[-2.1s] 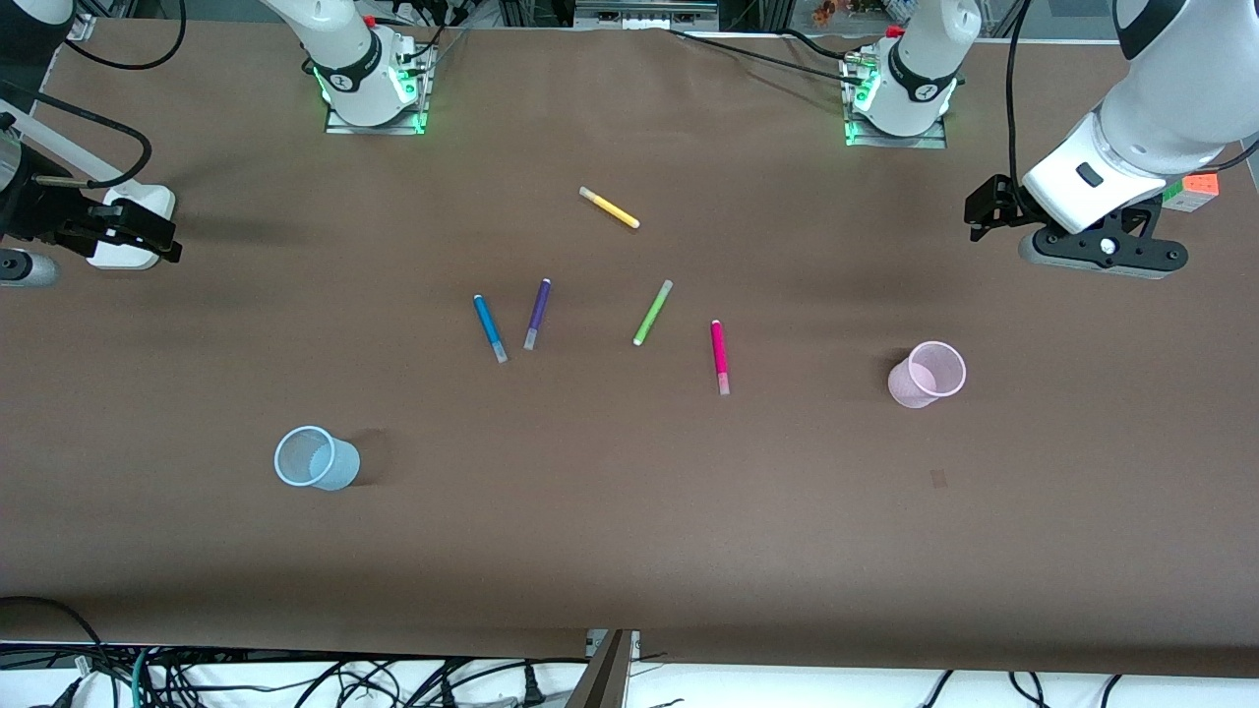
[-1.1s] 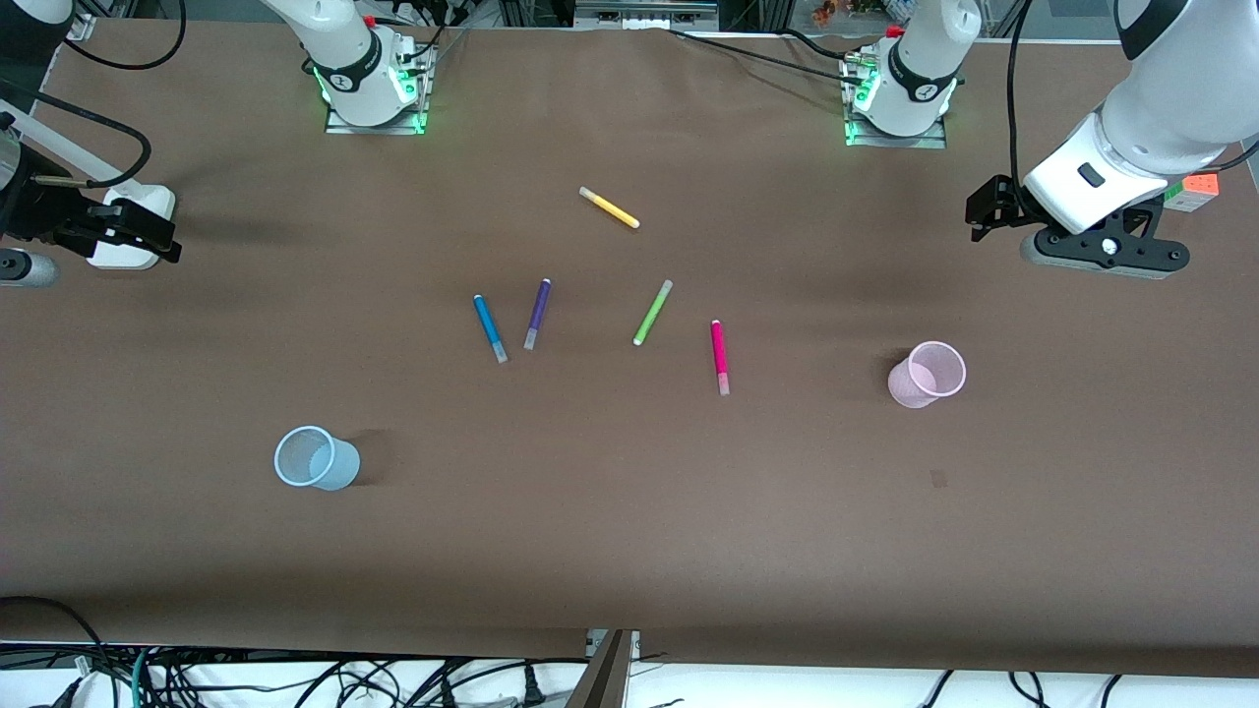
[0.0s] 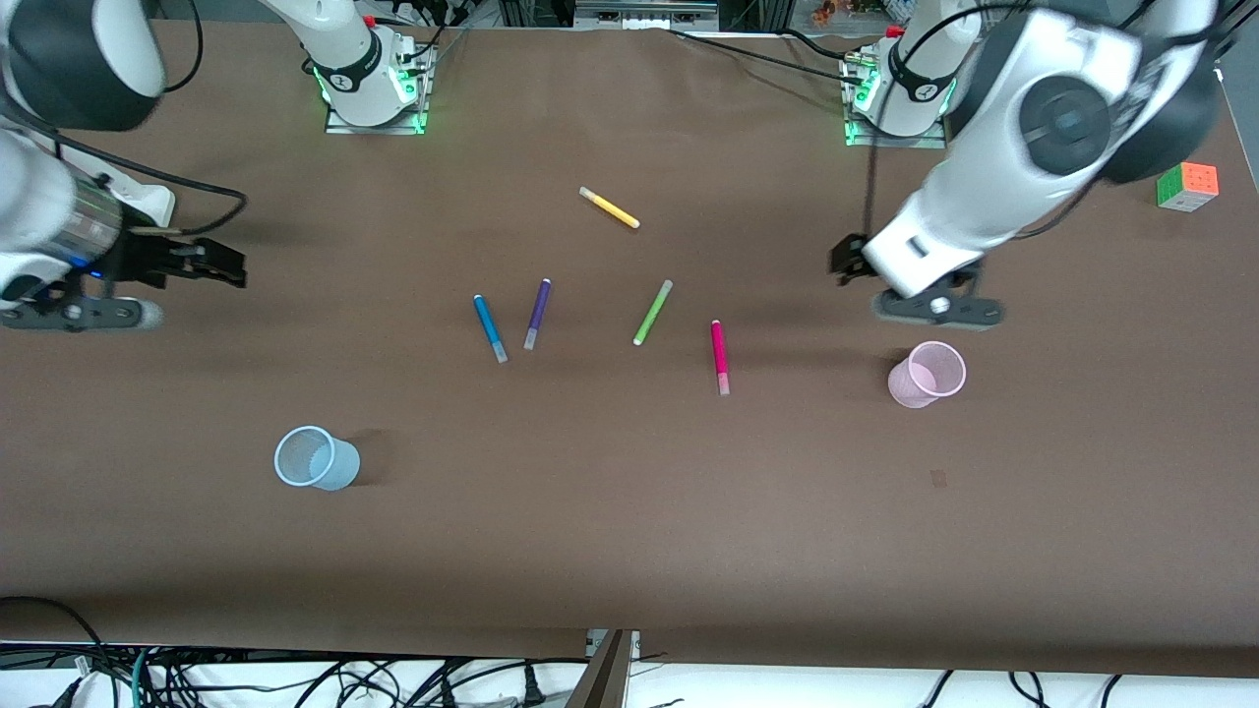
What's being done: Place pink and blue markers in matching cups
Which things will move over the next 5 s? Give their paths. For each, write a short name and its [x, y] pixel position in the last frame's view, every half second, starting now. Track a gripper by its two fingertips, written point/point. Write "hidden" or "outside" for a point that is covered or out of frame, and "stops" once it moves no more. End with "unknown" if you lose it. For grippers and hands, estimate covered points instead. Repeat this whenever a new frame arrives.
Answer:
blue marker: [490, 328] [490, 328] [490, 328] [490, 328] hidden hidden hidden hidden hidden hidden [346, 405]
pink marker: [720, 356] [720, 356] [720, 356] [720, 356] [720, 356] [726, 356] [735, 355] [744, 354] [799, 360] [877, 344] [918, 335]
robot's left gripper: [849, 277]/[918, 285] [751, 329]/[810, 330] [692, 334]/[746, 332] [699, 349]/[751, 349] [698, 356]/[744, 356] [703, 360]/[736, 361] [719, 365]/[728, 365] [741, 368]/[750, 366] [797, 370]/[804, 364] [867, 357]/[872, 349] [925, 341]/[928, 334]
robot's right gripper: [163, 280]/[237, 280] [258, 335]/[325, 329] [368, 378]/[427, 364] [424, 389]/[477, 374] [456, 377]/[505, 361] [465, 366]/[512, 349] [481, 362]/[505, 354] [491, 366]/[500, 362] [459, 396]/[468, 391] [400, 409]/[407, 400] [358, 417]/[363, 407]

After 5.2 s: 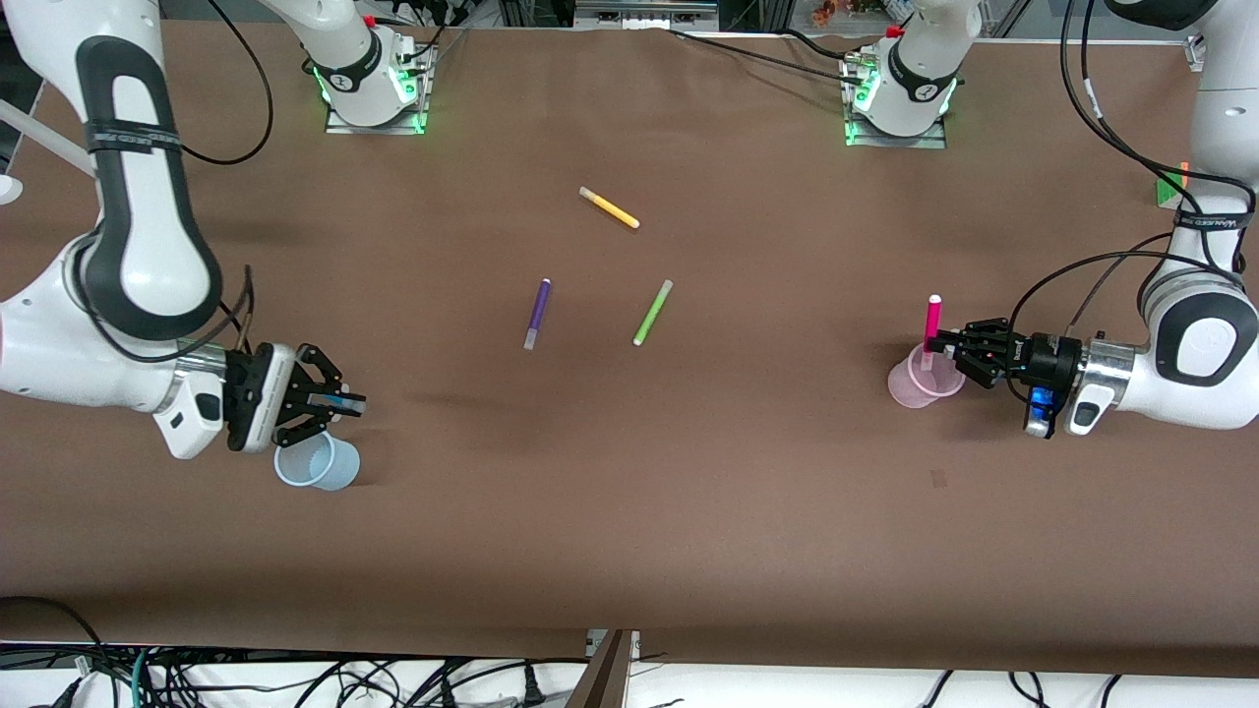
blue marker: [346, 405] [335, 408] [324, 411] [317, 420] [308, 426] [312, 451] stops
pink marker: [931, 332] [934, 333] [936, 335] [931, 358] [924, 369] stops
robot's left gripper: [928, 342]/[930, 336] [934, 342]/[936, 337] [934, 343]/[935, 337] [935, 344]/[936, 337] [945, 357]/[949, 328] [966, 359]/[973, 320] [1024, 292]/[1048, 252] [977, 253]/[1046, 236] [976, 258]/[1051, 250] [980, 261]/[1054, 253] [1001, 252]/[1080, 244]
robot's right gripper: [357, 412]/[360, 401] [335, 411]/[336, 400] [337, 413]/[337, 402] [337, 413]/[337, 403] [328, 415]/[328, 404] [334, 426]/[335, 414] [319, 451]/[326, 403] [282, 467]/[306, 413] [248, 456]/[294, 428] [212, 397]/[278, 390] [179, 297]/[250, 289]

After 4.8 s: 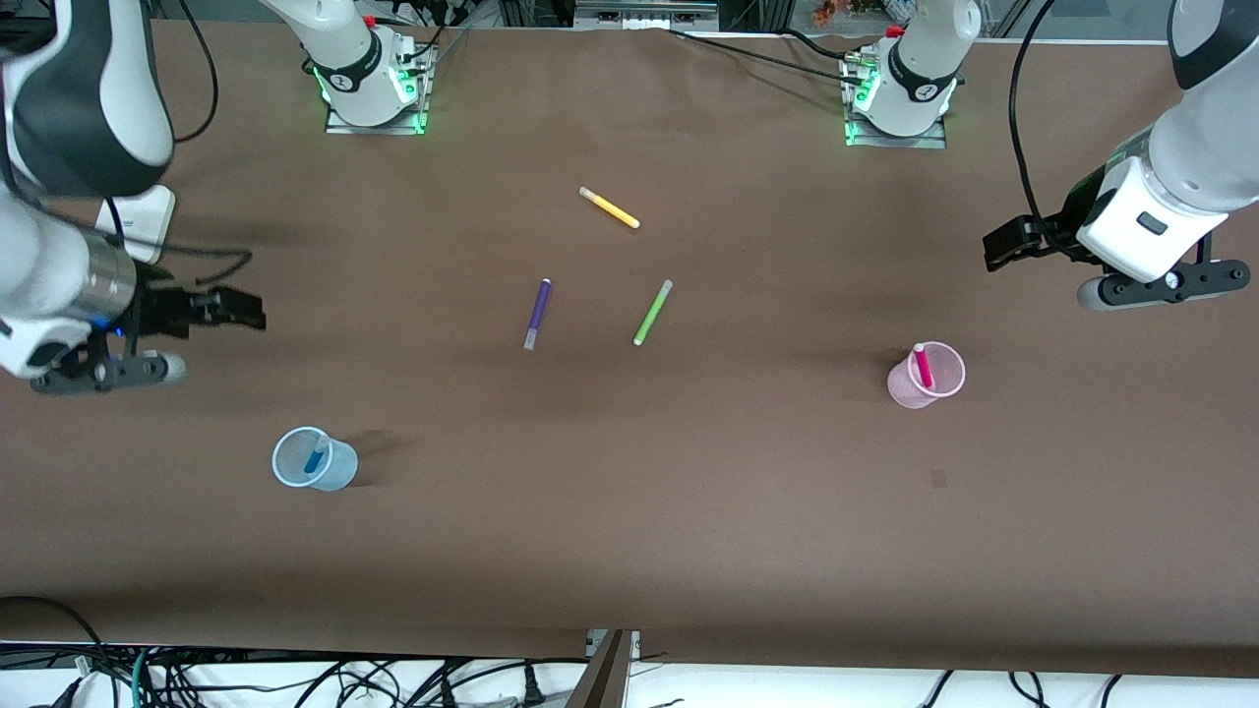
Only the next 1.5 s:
robot's left gripper: [989, 263]/[1066, 253] [1007, 236]/[1083, 229] [998, 236]/[1072, 229] [998, 236]/[1072, 230]
robot's right gripper: [189, 335]/[260, 327] [148, 267]/[220, 262] [112, 238]/[186, 237] [105, 245]/[180, 243]

